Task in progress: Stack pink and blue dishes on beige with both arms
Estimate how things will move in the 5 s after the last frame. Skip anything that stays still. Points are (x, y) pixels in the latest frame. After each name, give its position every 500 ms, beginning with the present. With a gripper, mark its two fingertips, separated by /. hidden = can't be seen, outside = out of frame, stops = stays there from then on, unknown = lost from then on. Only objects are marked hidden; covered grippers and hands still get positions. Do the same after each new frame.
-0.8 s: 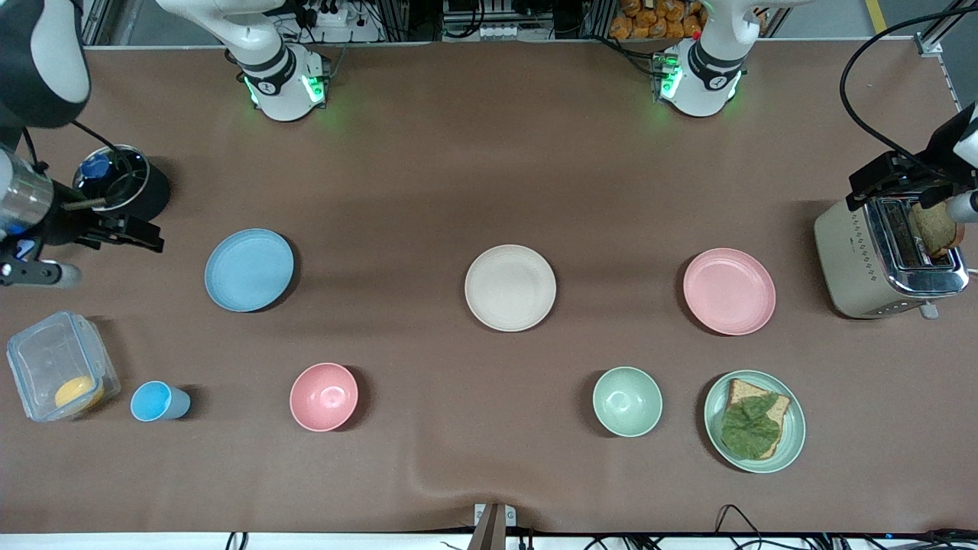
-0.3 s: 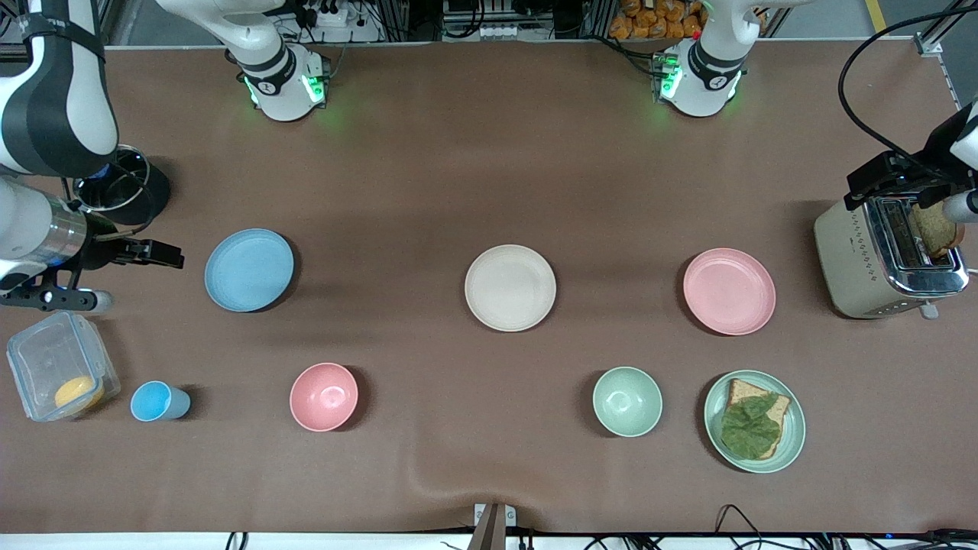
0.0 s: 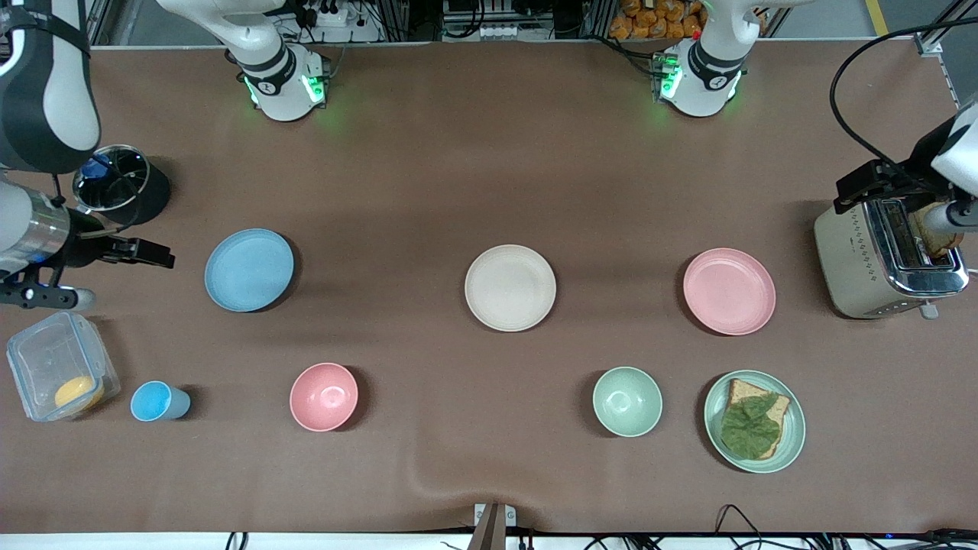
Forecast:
blue plate: (249, 270) (249, 270) (249, 270) (249, 270) (249, 270) (249, 270) (254, 269) (261, 267) (271, 267) stops
pink plate: (729, 292) (729, 292) (729, 292) (729, 292) (729, 292) (729, 292) (679, 293) (610, 295) (536, 280) (514, 281) (510, 283)
robot's left gripper: (838, 209)/(903, 207) (787, 260)/(841, 258) (755, 292)/(799, 288) (762, 295)/(802, 290) (759, 294)/(795, 288) (761, 294)/(778, 291) (747, 299)/(750, 298) (659, 286)/(661, 286) (575, 272)/(577, 272) (554, 274)/(556, 274) (549, 275)/(550, 275)
robot's right gripper: (119, 258)/(170, 262) (104, 250)/(155, 255) (94, 260)/(143, 262) (127, 277)/(166, 274) (163, 274)/(196, 265) (195, 280)/(225, 269) (206, 280)/(235, 268) (223, 277)/(233, 273) (226, 277)/(227, 276) (232, 280)/(232, 280) (237, 280)/(238, 280)

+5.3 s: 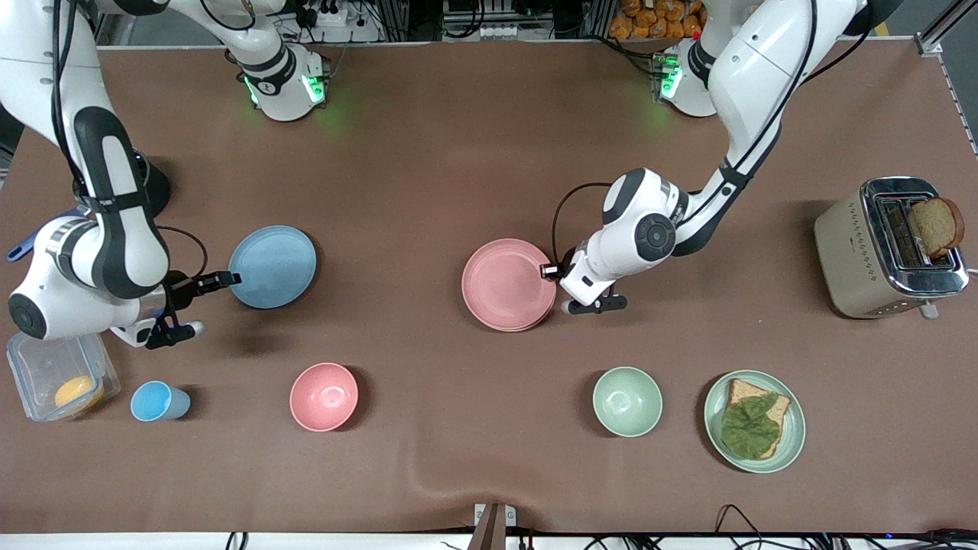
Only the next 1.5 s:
pink plate: (509, 284) (586, 306) (715, 300) (738, 298)
robot's left gripper: (548, 277)/(549, 277) (636, 296)/(638, 296) (769, 295)/(772, 294) (791, 297)/(813, 294)
robot's right gripper: (227, 281)/(238, 277) (198, 287)/(224, 275) (205, 286)/(231, 273) (183, 297)/(211, 283)

